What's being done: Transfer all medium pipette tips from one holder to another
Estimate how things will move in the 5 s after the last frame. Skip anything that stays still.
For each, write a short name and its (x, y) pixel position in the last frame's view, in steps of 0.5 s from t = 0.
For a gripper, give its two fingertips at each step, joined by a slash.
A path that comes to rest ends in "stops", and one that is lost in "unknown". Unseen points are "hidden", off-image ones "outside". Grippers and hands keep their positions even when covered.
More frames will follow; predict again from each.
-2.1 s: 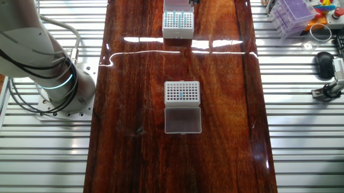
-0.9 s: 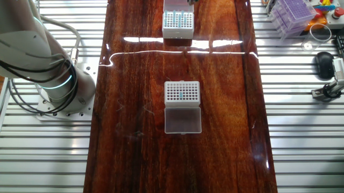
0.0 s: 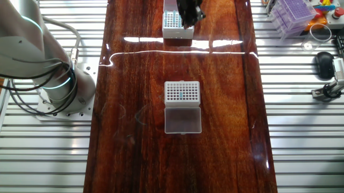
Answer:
blue pipette tip: (184, 33) (184, 45) (184, 57) (184, 75) (185, 77) (182, 85) (183, 87) (183, 89) (182, 91) stops
gripper: (185, 28)/(185, 29) (184, 50)/(185, 51) (185, 53)/(185, 54) (184, 70)/(185, 71) (186, 71)/(186, 73) (182, 79)/(183, 81) (184, 81)/(185, 82) (183, 82)/(184, 84) (182, 83)/(182, 85) (181, 85)/(182, 86) (181, 86)/(182, 88)

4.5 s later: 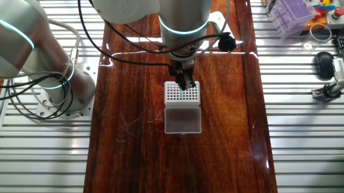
gripper: (181, 85)/(182, 86) (181, 86)/(182, 88) (182, 86)/(183, 89) (181, 81)/(183, 87) (184, 66)/(184, 66) (183, 66)/(183, 66) (182, 50)/(182, 50) (182, 45)/(182, 45) (181, 31)/(181, 31) (181, 28)/(181, 28) (182, 20)/(184, 24)

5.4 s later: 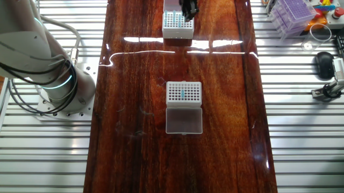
gripper: (185, 17)/(186, 21) (186, 17)/(187, 21) (187, 17)/(187, 19) (186, 18)/(186, 19) (186, 17)/(187, 21) (185, 18)/(187, 22) (185, 19)/(186, 21) (185, 18)/(186, 19) (185, 16)/(185, 17) (184, 14)/(185, 15) (185, 10)/(185, 11)

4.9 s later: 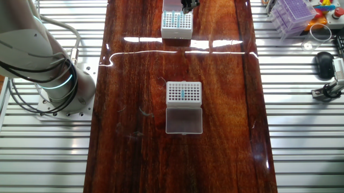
blue pipette tip: (183, 17) (182, 16) (182, 14) (180, 26) (179, 37) (177, 51) (177, 59) (181, 74) (180, 78) (180, 81) (181, 84)
gripper: (185, 11)/(185, 12) (183, 9)/(183, 10) (184, 9)/(184, 10) (184, 17)/(184, 18) (180, 30)/(181, 31) (178, 45)/(178, 47) (177, 53)/(178, 54) (181, 68)/(182, 69) (180, 73)/(180, 74) (181, 75)/(182, 76) (181, 79)/(182, 80)

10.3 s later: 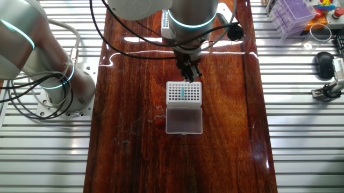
gripper: (184, 75)/(187, 79) (184, 75)/(186, 79) (184, 75)/(187, 80) (184, 75)/(187, 80) (183, 78)/(185, 83) (175, 74)/(178, 79) (179, 66)/(182, 71) (184, 50)/(186, 54) (184, 51)/(184, 51) (184, 35)/(186, 38) (184, 31)/(185, 33)

